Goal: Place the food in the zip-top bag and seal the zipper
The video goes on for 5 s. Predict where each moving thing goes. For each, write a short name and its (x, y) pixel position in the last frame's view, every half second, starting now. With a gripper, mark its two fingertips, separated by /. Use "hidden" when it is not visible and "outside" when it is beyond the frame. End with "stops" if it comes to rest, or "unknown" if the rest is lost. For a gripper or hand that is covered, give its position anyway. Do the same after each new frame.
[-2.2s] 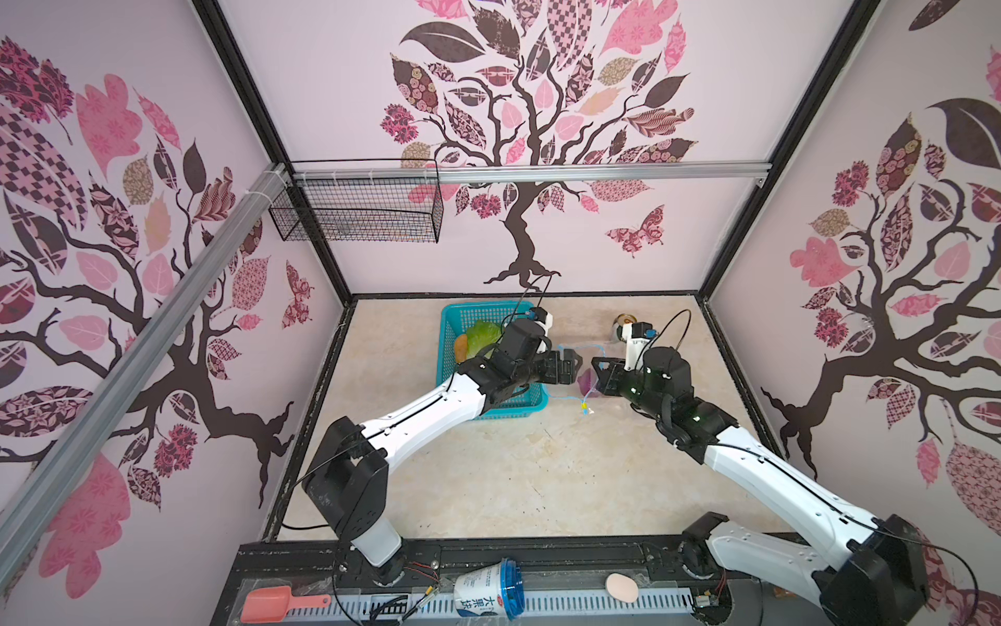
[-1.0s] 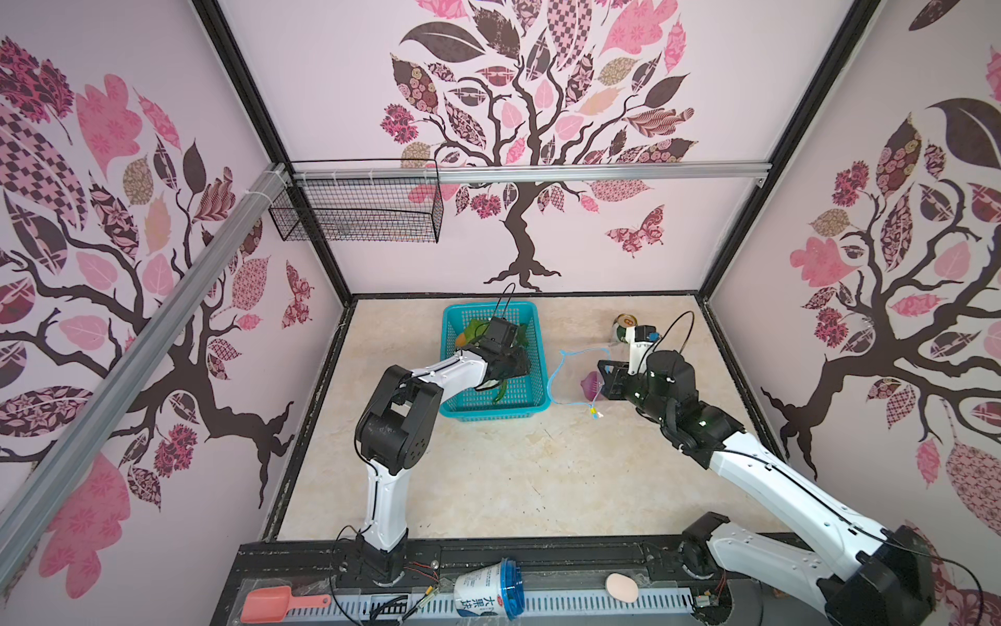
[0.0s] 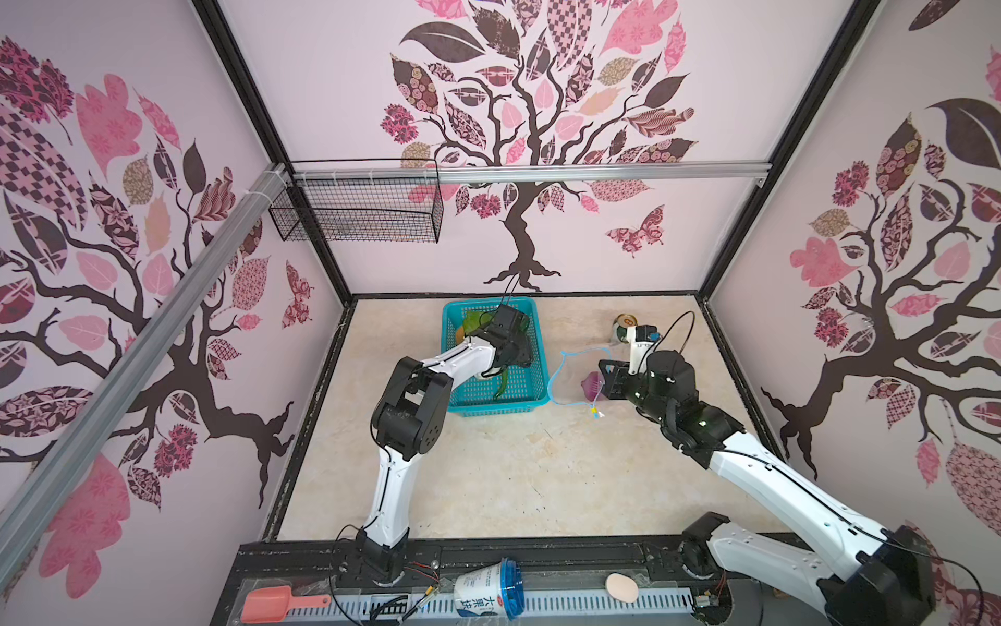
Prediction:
dark eggplant with green stem: (521, 343) (519, 346) (518, 348) (518, 351) (518, 352) (518, 338) (534, 335) (541, 326) (575, 346) (564, 378) (561, 383)
green chili pepper: (502, 385) (502, 385) (492, 385) (483, 385) (481, 385) (480, 385) hidden hidden (479, 387) (479, 387) hidden
robot's left gripper: (506, 354)/(527, 350) (499, 359)/(519, 358) (498, 361)/(523, 359) (504, 364)/(518, 363) (503, 369)/(515, 368) (513, 345)/(524, 343) (530, 341)/(541, 340) (539, 332)/(549, 332) (572, 354)/(583, 358) (564, 359)/(582, 365) (544, 352)/(570, 357)
robot's right gripper: (600, 363)/(600, 363) (600, 363)/(600, 363) (600, 362)/(601, 362) (602, 362)/(602, 362) (602, 362)/(602, 362) (603, 363)/(603, 363) (596, 355)/(596, 355) (590, 341)/(590, 341) (587, 347)/(587, 347) stops

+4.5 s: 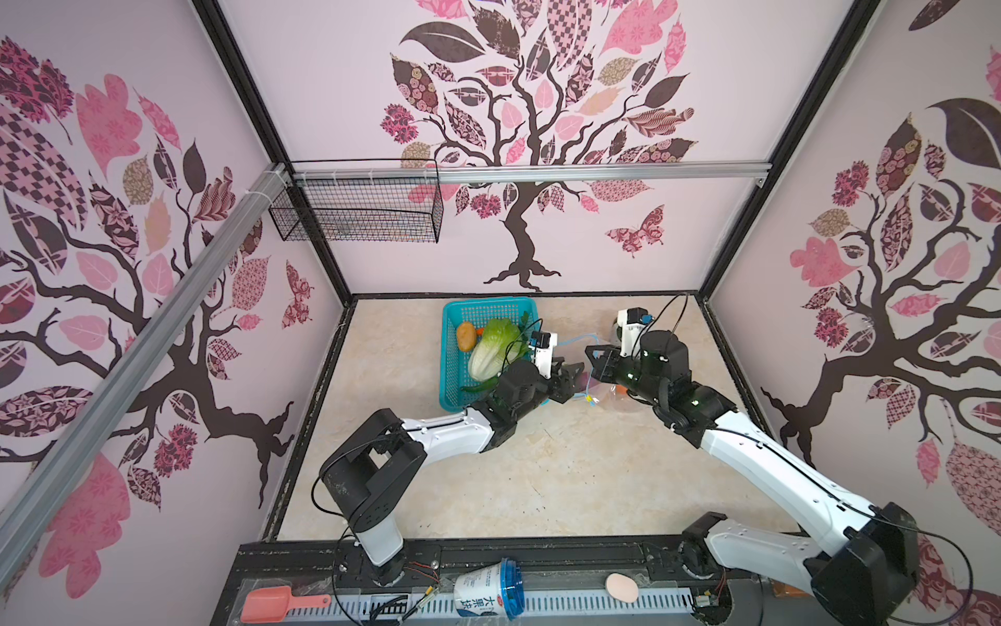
dark eggplant with green stem: (563, 380) (561, 383) (559, 385) (557, 384) (561, 390) (570, 389) (575, 390) (591, 396) (597, 403) stops
purple onion: (580, 380) (580, 380) (581, 380) (582, 380) (584, 381) (585, 386) (586, 396) (611, 404) (621, 417) stops
red-orange tomato: (623, 388) (623, 388) (623, 388) (623, 388) (623, 388) (601, 378) (575, 367) (599, 372) (622, 392) (629, 401) (629, 401)
robot's left gripper: (563, 360)/(583, 365) (540, 348)/(567, 353) (521, 351)/(544, 351) (531, 364)/(542, 365) (548, 357)/(549, 357) (548, 341)/(549, 341) (553, 322)/(554, 322) (556, 329)/(557, 328) (547, 334)/(556, 332) (485, 333)/(509, 329) (465, 360)/(489, 363)
robot's right gripper: (586, 349)/(586, 349) (587, 349)/(587, 349) (586, 349)/(587, 349) (585, 350)/(585, 350) (584, 354)/(585, 354) (592, 349)/(593, 349) (612, 346)/(613, 346) (623, 349)/(624, 349) (603, 365)/(603, 365) stops

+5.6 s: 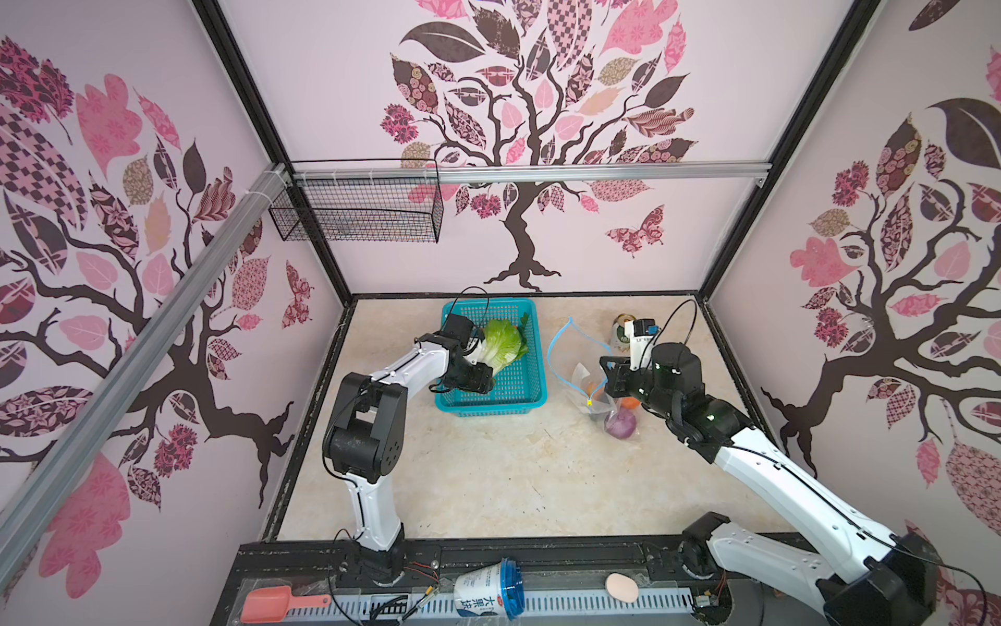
robot's left gripper: (467, 383)/(490, 387) (477, 382)/(499, 390) (478, 377)/(501, 385) (477, 382)/(499, 390) (490, 392)/(510, 397) (486, 388)/(508, 396) (487, 385)/(509, 395) (493, 389)/(502, 394) (501, 395)/(504, 396) (506, 374)/(509, 375) (522, 332)/(525, 333)

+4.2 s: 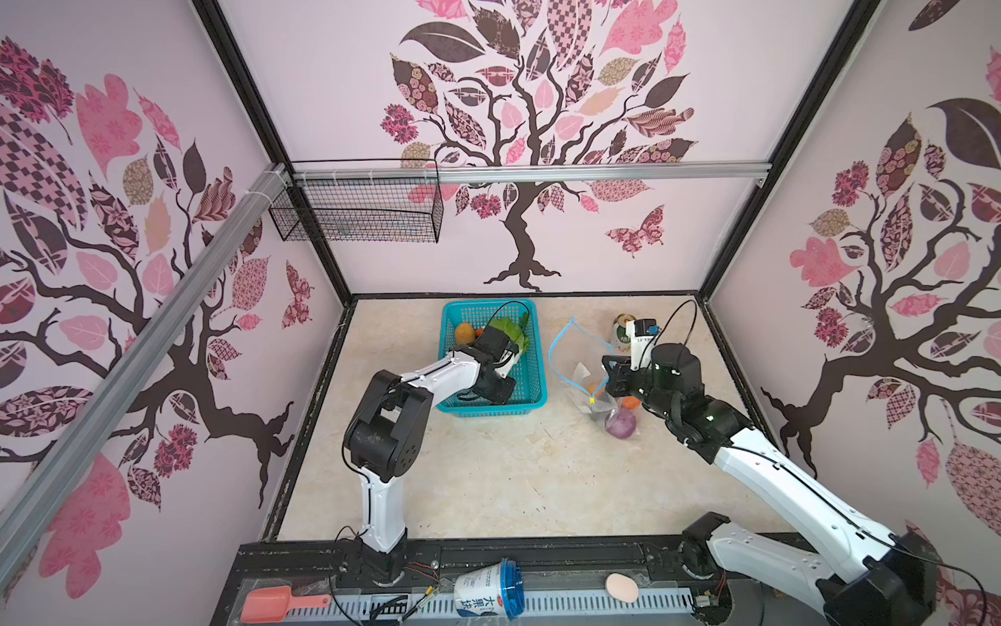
clear zip-top bag with blue zipper: (596, 380) (596, 380) (596, 380) (596, 380) (596, 380) (596, 381) (596, 382) (596, 382) (592, 376) (585, 366) (584, 358)
dark eggplant with green stem: (597, 405) (597, 405) (597, 405) (597, 405) (597, 406) (597, 407) (597, 407) (597, 407) (593, 404) (586, 399) (580, 392)
green chili pepper: hidden hidden (563, 340) (575, 350) (574, 356) (582, 375) (586, 383) (586, 383) (581, 381) stops
purple onion: (621, 423) (621, 423) (621, 423) (621, 423) (621, 423) (621, 423) (621, 423) (621, 423) (616, 418) (606, 408) (593, 403)
red-orange tomato: (629, 401) (629, 401) (629, 401) (628, 401) (627, 401) (627, 401) (627, 401) (627, 401) (622, 396) (609, 384) (591, 367)
robot's left gripper: (502, 395)/(505, 396) (508, 361)/(511, 362) (545, 335)/(548, 336) (576, 356)/(578, 357) (576, 363)/(579, 363) (569, 364)/(589, 366) (551, 331)/(578, 334) (531, 348)/(557, 346) (548, 362)/(554, 361) (553, 341)/(554, 341) (556, 333)/(557, 333)
robot's right gripper: (604, 358)/(604, 358) (602, 358)/(602, 358) (601, 356)/(602, 356) (598, 356)/(598, 355) (596, 359)/(596, 359) (596, 360)/(596, 360) (597, 359)/(597, 359) (597, 360)/(598, 360) (598, 359)/(598, 359) (597, 340)/(598, 340) (615, 341)/(615, 341)

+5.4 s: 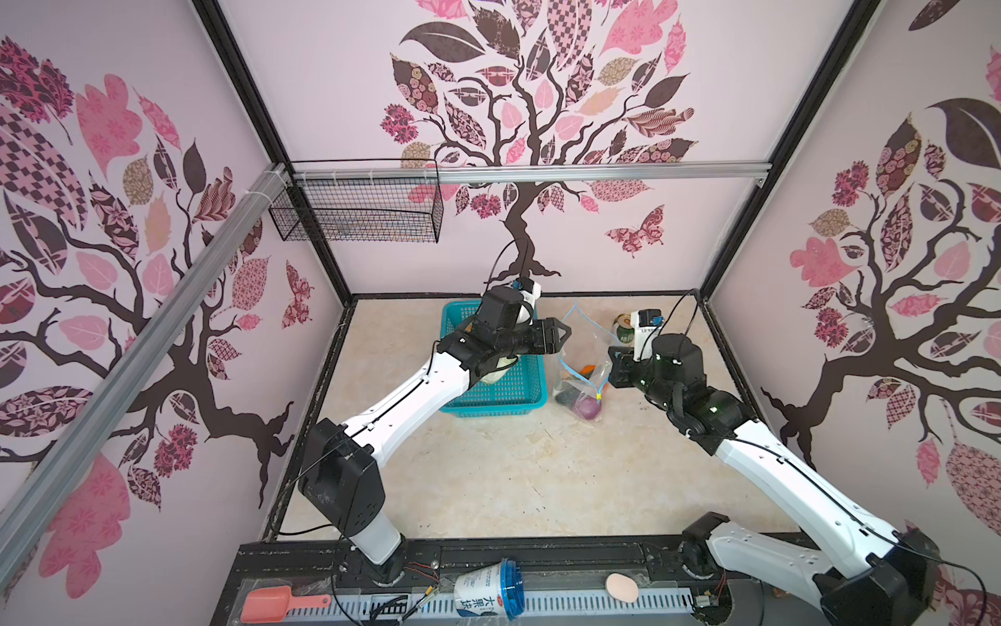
yellow-orange potato: hidden (466, 338) (466, 338) (466, 338) (469, 340) (470, 336) (479, 308) (509, 300) (555, 322) (576, 349) hidden
red-orange tomato: (588, 372) (586, 372) (585, 372) (583, 372) (583, 372) (583, 373) (580, 374) (571, 376) (566, 376) hidden hidden
robot's left gripper: (545, 332)/(569, 331) (480, 296)/(507, 292) (455, 313)/(482, 311) (454, 327)/(479, 327) (454, 331)/(477, 331) (460, 333)/(474, 333) (468, 310)/(481, 308) (499, 295)/(510, 293) (558, 312)/(569, 316) (571, 352)/(585, 357) (560, 357)/(587, 366)

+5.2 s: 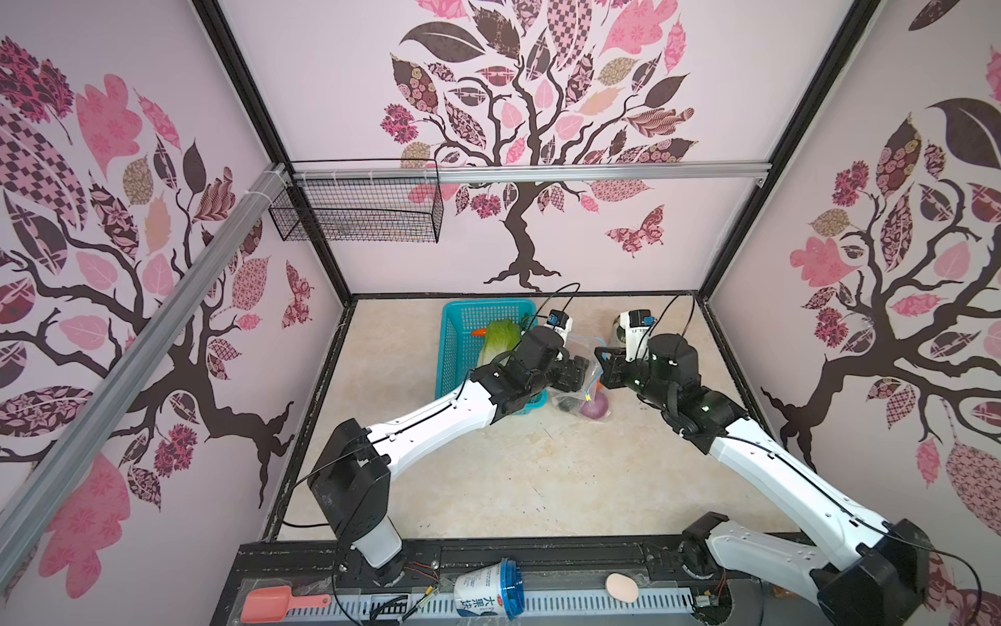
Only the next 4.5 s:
green and white napa cabbage: (502, 352) (502, 352) (502, 352) (502, 352) (502, 352) (502, 352) (503, 352) (504, 352) (499, 353) (494, 373)
robot's left gripper: (558, 354)/(587, 363) (531, 329)/(565, 338) (551, 348)/(553, 349) (560, 338)/(569, 340) (485, 306)/(521, 305) (461, 319)/(494, 316) (472, 350)/(502, 349) (486, 354)/(506, 353) (484, 351)/(498, 350) (476, 385)/(493, 385)

